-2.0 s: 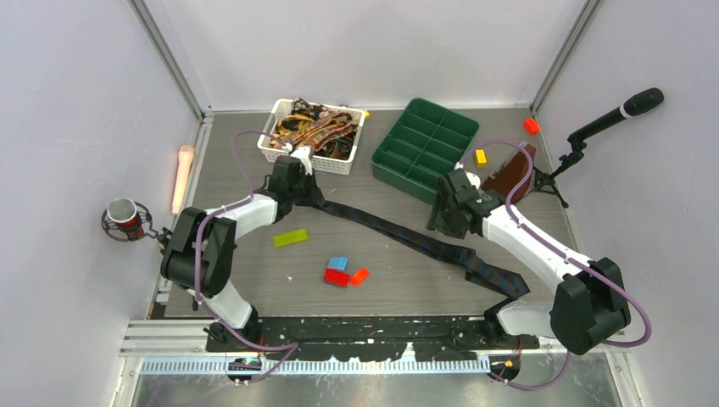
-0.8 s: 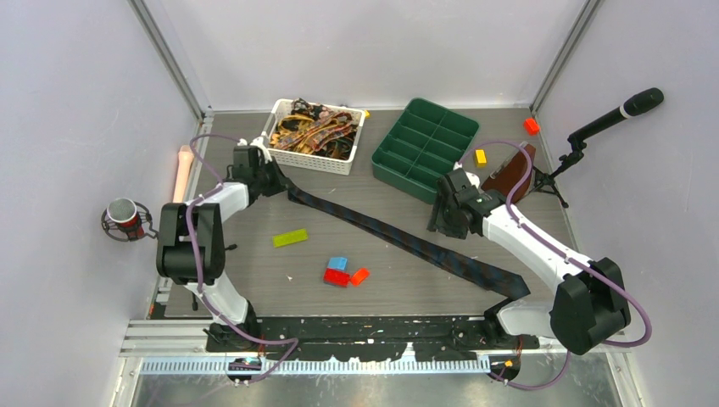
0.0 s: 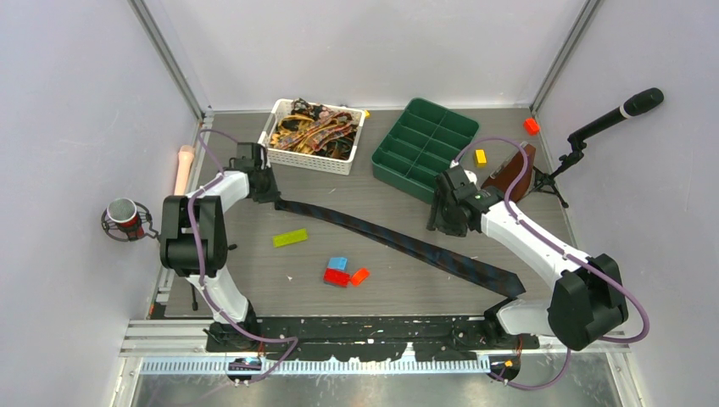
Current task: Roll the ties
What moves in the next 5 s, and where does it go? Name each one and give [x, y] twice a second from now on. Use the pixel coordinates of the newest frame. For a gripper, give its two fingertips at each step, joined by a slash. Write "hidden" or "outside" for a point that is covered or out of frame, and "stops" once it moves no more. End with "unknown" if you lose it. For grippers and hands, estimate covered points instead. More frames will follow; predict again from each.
dark striped necktie: [419, 248] [419, 248] [419, 248] [432, 248] [451, 246] [468, 250] [473, 251] stops
robot's left gripper: [276, 199]/[278, 199] [274, 199]/[276, 198] [275, 199]/[277, 198] [279, 198]/[281, 198] [312, 195]/[314, 195] [335, 192]/[336, 192] [336, 192]/[337, 192] [335, 192]/[339, 192] [333, 201]/[334, 201] [327, 213]/[328, 213] [325, 212]/[326, 211]
robot's right gripper: [431, 228]/[447, 232] [434, 246]/[456, 251] [435, 253]/[441, 255] [452, 252]/[452, 252] [482, 260]/[482, 260] [506, 265]/[506, 265] [502, 257]/[512, 265] [468, 212]/[490, 235] [414, 200]/[433, 211] [387, 205]/[406, 211] [365, 205]/[371, 206]

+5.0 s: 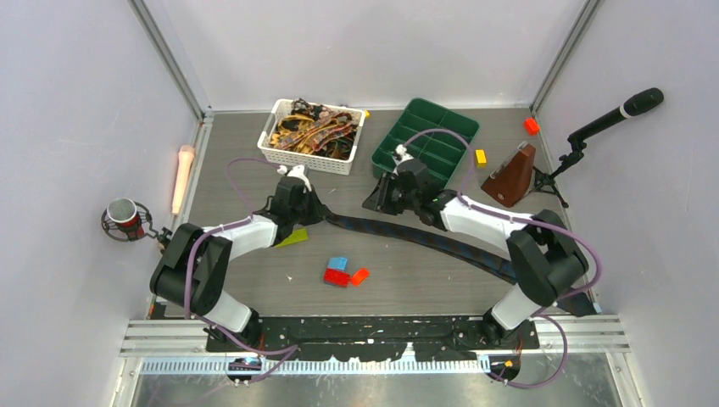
robot's left gripper: [325, 211]/[326, 211] [326, 206]/[328, 206] [327, 208]/[329, 207] [327, 208]/[329, 207] [328, 208]/[330, 207] [335, 209]/[336, 209] [334, 208]/[336, 208] [333, 207]/[335, 207] [335, 206]/[337, 206] [336, 207]/[338, 207] [339, 210]/[341, 210]
robot's right gripper: [364, 205]/[369, 206] [348, 216]/[348, 216] [341, 213]/[341, 213] [341, 214]/[341, 214] [340, 215]/[340, 215] [340, 213]/[340, 213] [343, 214]/[344, 215] [344, 218]/[344, 218] [338, 214]/[338, 214] [337, 213]/[337, 213] [341, 216]/[342, 216]

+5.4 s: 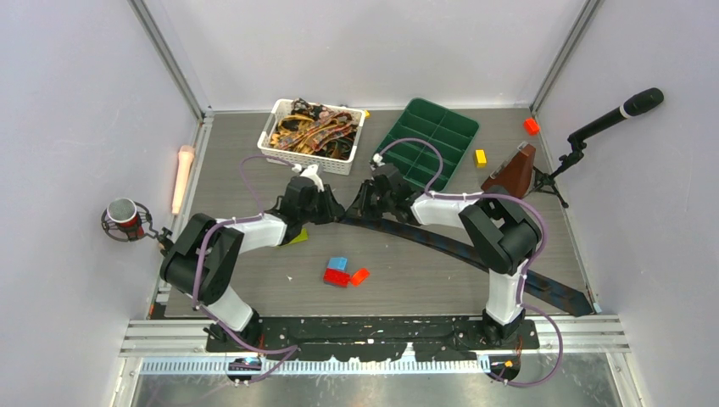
robot's right gripper: [347, 213]/[349, 214] [354, 216]/[356, 217] [360, 214]/[362, 215] [354, 216]/[356, 217] [353, 218]/[355, 219] [353, 218]/[355, 219] [354, 217]/[356, 218] [354, 217]/[356, 217] [354, 217]/[356, 217] [352, 218]/[355, 219] [361, 210]/[366, 211]

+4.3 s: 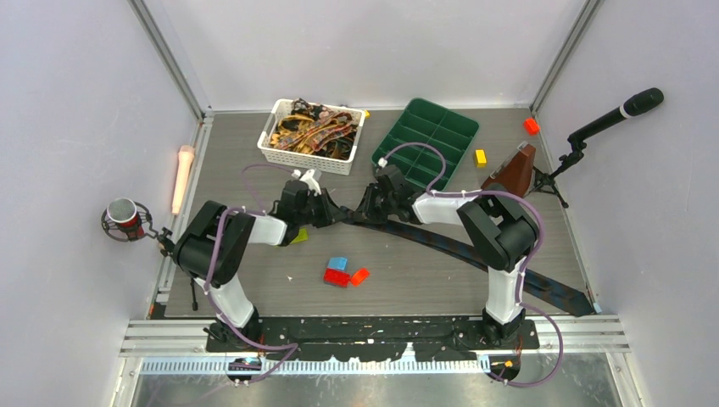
dark striped necktie: [476, 257] [470, 258] [469, 259] [473, 261] [480, 264] [488, 268] [490, 269] [487, 268] [482, 266] [476, 263] [474, 262]
robot's left gripper: [344, 215]/[346, 215] [338, 211]/[341, 211] [335, 208]/[338, 209] [332, 211]/[335, 212] [338, 211]/[341, 212] [347, 216]/[351, 220] [349, 215]/[360, 225] [355, 220]/[362, 226] [354, 217]/[365, 223] [359, 219]/[364, 220] [361, 219]/[361, 219]
robot's right gripper: [353, 218]/[355, 219] [357, 209]/[361, 209] [384, 212]/[389, 213] [408, 203]/[413, 205] [420, 203]/[425, 206] [422, 205]/[427, 208] [421, 206]/[425, 209] [421, 207]/[425, 210] [419, 210]/[424, 213] [413, 211]/[418, 214] [400, 207]/[401, 208]

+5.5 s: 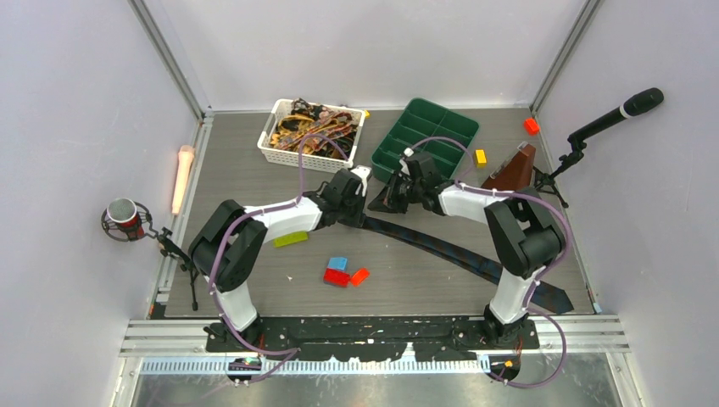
robot's right gripper: [370, 207]/[370, 207] [361, 212]/[361, 212] [363, 212]/[363, 212] [363, 212]/[363, 212] [367, 213]/[367, 213] [372, 216]/[372, 216] [367, 219]/[367, 219] stops

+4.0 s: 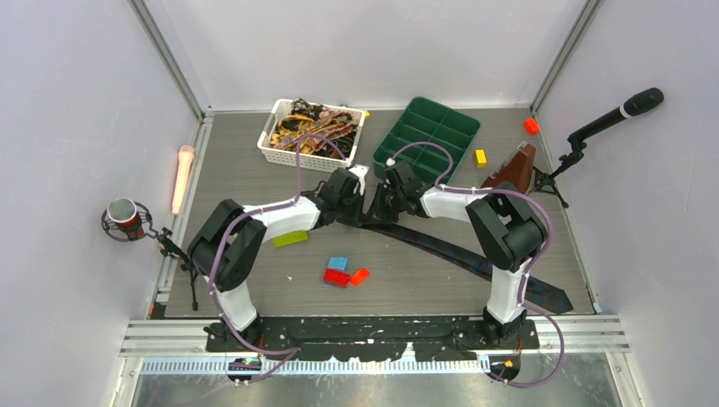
robot's left gripper: [360, 219]/[363, 219] [359, 217]/[365, 218] [361, 216]/[362, 216] [357, 214]/[358, 214] [354, 217]/[355, 217] [355, 217]/[355, 217] [355, 217]/[356, 218] [356, 218]/[357, 218] [355, 217]/[359, 217] [329, 214]/[346, 211] [337, 215]/[354, 210]

